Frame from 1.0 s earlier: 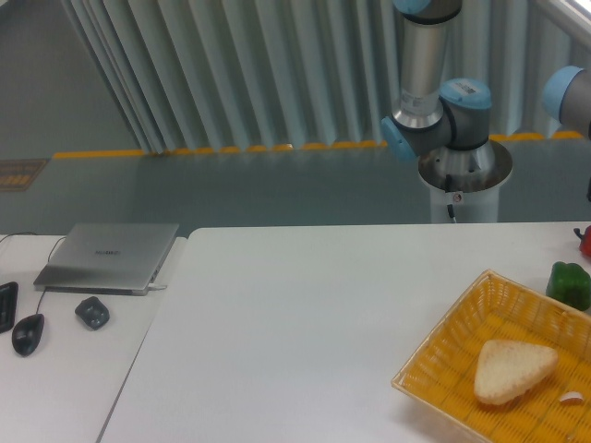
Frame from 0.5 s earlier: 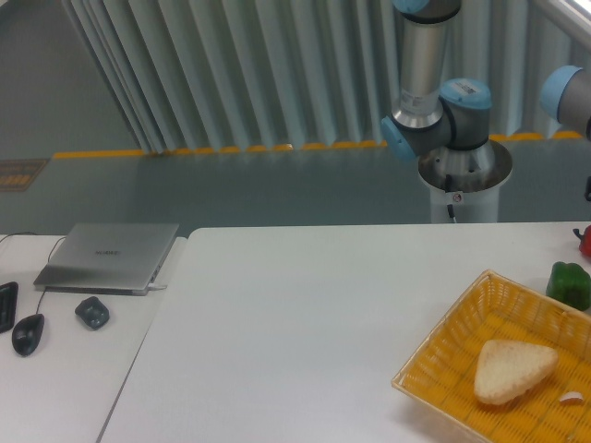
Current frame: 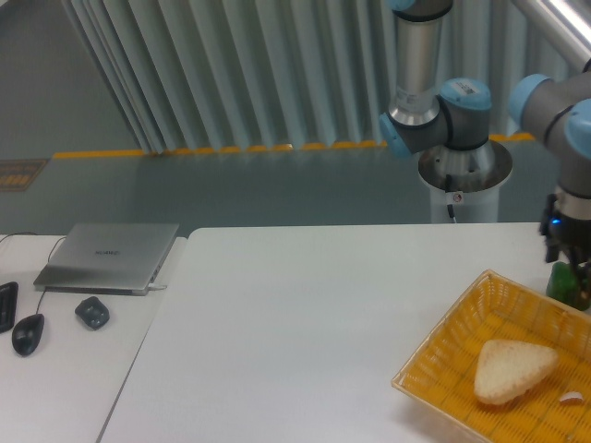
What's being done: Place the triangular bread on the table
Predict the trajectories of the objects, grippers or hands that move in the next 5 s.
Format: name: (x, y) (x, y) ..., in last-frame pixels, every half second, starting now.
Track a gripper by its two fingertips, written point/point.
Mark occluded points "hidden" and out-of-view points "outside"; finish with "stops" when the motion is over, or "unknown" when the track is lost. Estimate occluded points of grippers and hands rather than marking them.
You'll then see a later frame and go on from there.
triangular bread: (512, 370) (512, 370) (512, 370) (512, 370) (512, 370) (512, 370) (534, 342) (584, 301) hidden hidden hidden
gripper: (582, 298)/(551, 261) (555, 324)/(521, 289) (548, 353)/(519, 316) (552, 361)/(525, 322) (553, 369)/(526, 331) (540, 357)/(538, 354) (558, 324)/(558, 324) outside outside outside outside

